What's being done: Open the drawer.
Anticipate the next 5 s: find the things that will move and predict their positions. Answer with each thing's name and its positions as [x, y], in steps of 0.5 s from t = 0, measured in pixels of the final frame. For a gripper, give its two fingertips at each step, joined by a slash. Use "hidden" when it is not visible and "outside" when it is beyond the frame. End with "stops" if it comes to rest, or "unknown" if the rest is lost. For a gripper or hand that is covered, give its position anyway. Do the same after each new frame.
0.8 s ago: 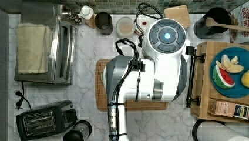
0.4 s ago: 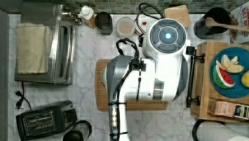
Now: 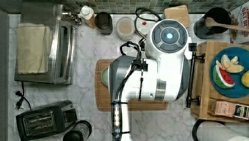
wooden drawer with black handle: [223, 81] [223, 81] [223, 81] [223, 81] [223, 81] [223, 81] [223, 81] [223, 81] [223, 81] [223, 81] [212, 80]
gripper: [163, 63]/[148, 47] [178, 67]/[158, 58] [196, 72]/[176, 65] [206, 81]/[187, 75] [201, 79]/[182, 73] [200, 74]/[181, 71] [196, 78]/[179, 74] [196, 79]/[180, 75] [193, 80]/[177, 76] [193, 79]/[177, 75] [188, 79]/[173, 73]

